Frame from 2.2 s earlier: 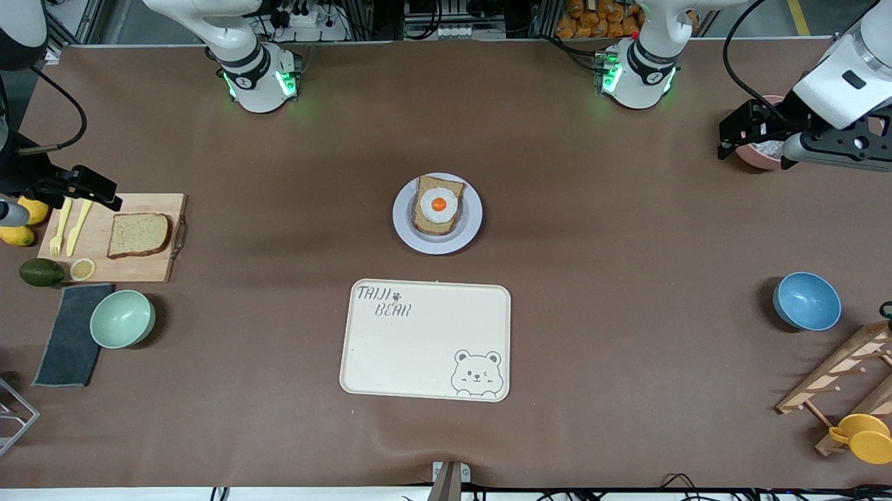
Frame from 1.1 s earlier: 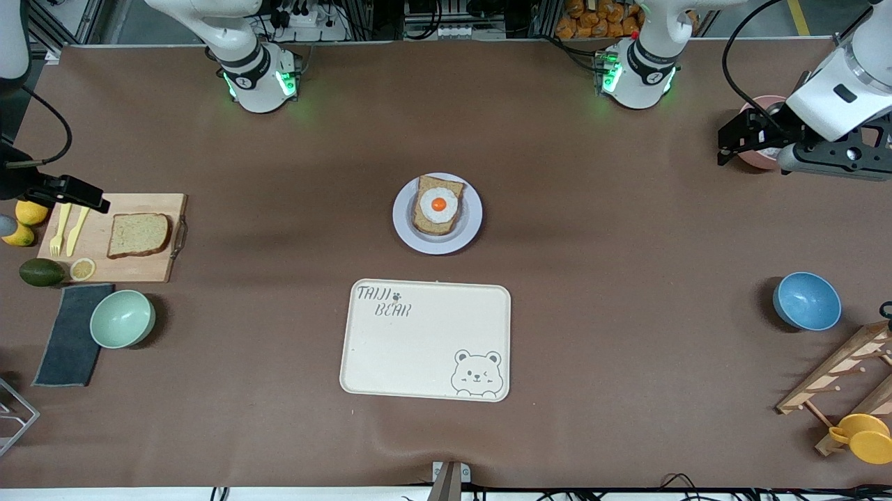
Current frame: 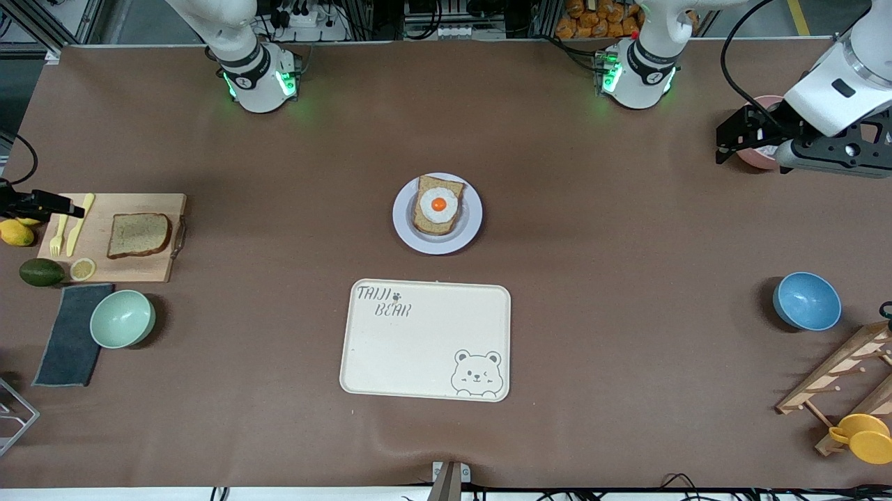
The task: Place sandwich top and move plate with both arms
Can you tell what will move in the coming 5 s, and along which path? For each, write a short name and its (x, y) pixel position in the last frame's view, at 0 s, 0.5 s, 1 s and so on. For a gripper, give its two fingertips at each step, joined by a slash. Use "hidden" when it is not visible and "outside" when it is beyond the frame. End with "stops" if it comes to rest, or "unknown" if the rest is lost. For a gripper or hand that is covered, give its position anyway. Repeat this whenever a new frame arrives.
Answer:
plain bread slice: (139, 235) (139, 235) (139, 235) (139, 235) (139, 235) (142, 236) (151, 238) (187, 236) (238, 231) (292, 224) (342, 217)
robot's left gripper: (719, 160)/(778, 169) (715, 163)/(773, 172) (708, 163)/(767, 173) (709, 163)/(768, 173) (708, 166)/(767, 176) (694, 188)/(749, 198) (682, 200)/(735, 212) (674, 198)/(723, 211) (677, 203)/(725, 216) (685, 208)/(732, 220) (680, 210)/(724, 222)
robot's right gripper: (50, 217)/(82, 213) (79, 223)/(101, 221) (95, 235)/(114, 232) (104, 242)/(120, 238) (113, 241)/(117, 240) (114, 240)/(117, 239) (124, 243)/(126, 242) (160, 243)/(162, 242) (213, 240)/(215, 239) (261, 230)/(263, 229) (317, 225)/(319, 224)

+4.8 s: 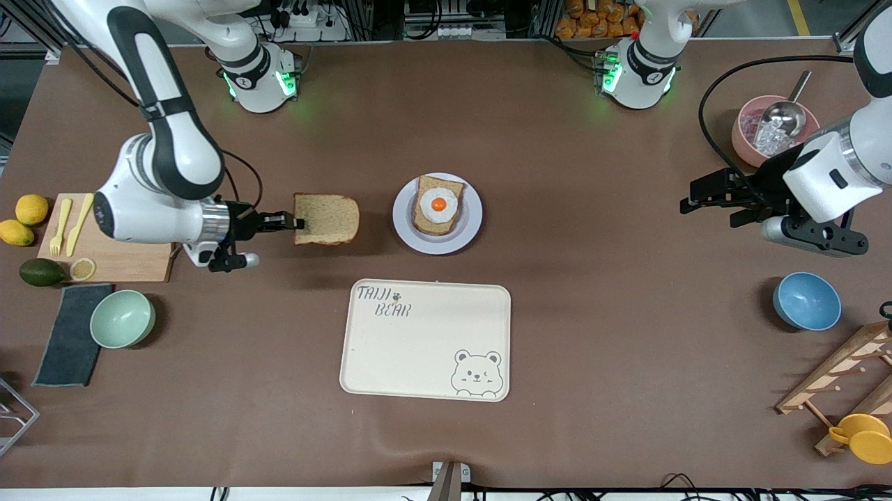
plain bread slice: (326, 218) (370, 215) (412, 208) (421, 210) (429, 213) stops
robot's left gripper: (683, 209)/(729, 221) (676, 211)/(715, 224) (673, 212)/(711, 226) (646, 214)/(683, 228) (559, 204)/(592, 216) (506, 200)/(536, 210) (485, 197)/(513, 206) (472, 201)/(498, 211) (464, 202)/(486, 213) (464, 204)/(484, 213) (468, 210)/(472, 212)
robot's right gripper: (299, 224)/(301, 224) (345, 218)/(348, 217) (385, 209)/(388, 209) (401, 207)/(404, 207) (400, 213)/(414, 213) (374, 224)/(401, 225) (314, 228)/(342, 228) (251, 227)/(282, 228) (204, 233)/(239, 234) (134, 240)/(171, 237) (71, 243)/(115, 236)

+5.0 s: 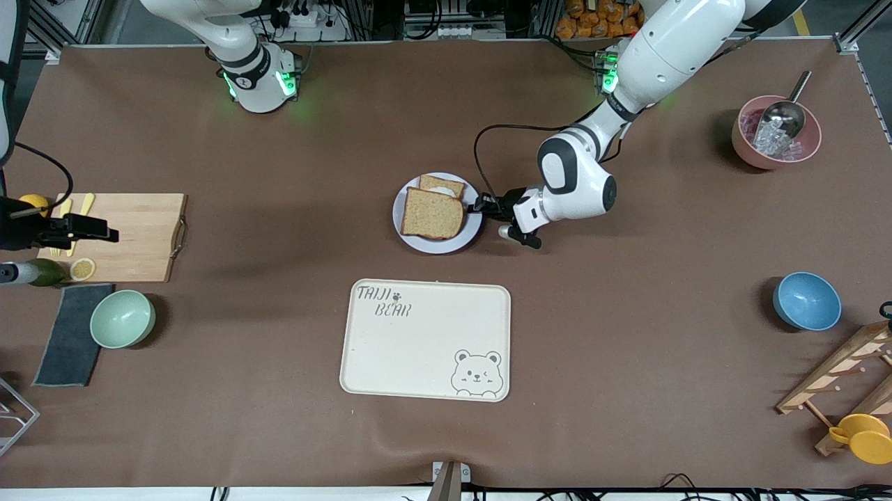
plain bread slice: (432, 214) (428, 217) (422, 221) (420, 223) (418, 227) (417, 257) (416, 289) (419, 320) (423, 331) (423, 339) (422, 340)
round white plate: (438, 213) (434, 214) (432, 217) (431, 218) (428, 221) (424, 249) (420, 279) (424, 310) (430, 322) (430, 331) (429, 333)
bread slice with fried egg: (438, 205) (435, 205) (433, 207) (432, 207) (429, 210) (423, 237) (417, 265) (420, 297) (425, 310) (427, 318) (427, 320)
robot's left gripper: (468, 210)/(473, 212) (465, 210)/(468, 211) (462, 216)/(465, 217) (460, 219)/(462, 220) (459, 221)/(461, 222) (461, 233)/(462, 233) (459, 270)/(460, 270) (465, 305)/(466, 305) (462, 310)/(463, 310) (463, 318)/(464, 319) (466, 324)/(476, 328)
robot's right gripper: (72, 243)/(116, 236) (54, 181)/(104, 185) (29, 160)/(82, 166) (30, 164)/(86, 171) (31, 164)/(87, 171) (35, 167)/(90, 174) (36, 169)/(92, 176) stops

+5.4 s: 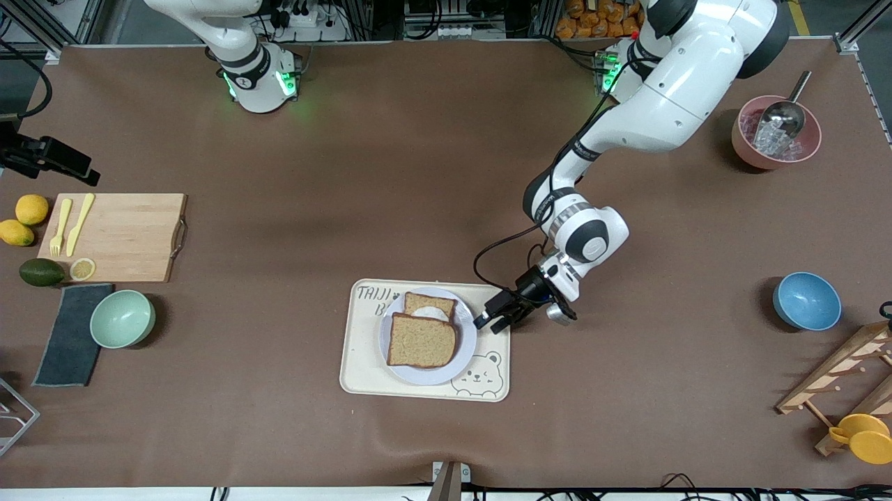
robot's left gripper: (478, 327)/(493, 331) (496, 334)/(516, 337) (522, 337)/(546, 343) (559, 335)/(588, 349) (599, 318)/(629, 335) (657, 293)/(694, 312) (697, 255)/(743, 269) (711, 212)/(762, 217) (735, 185)/(787, 188) (737, 171)/(790, 178) (744, 171)/(801, 178)

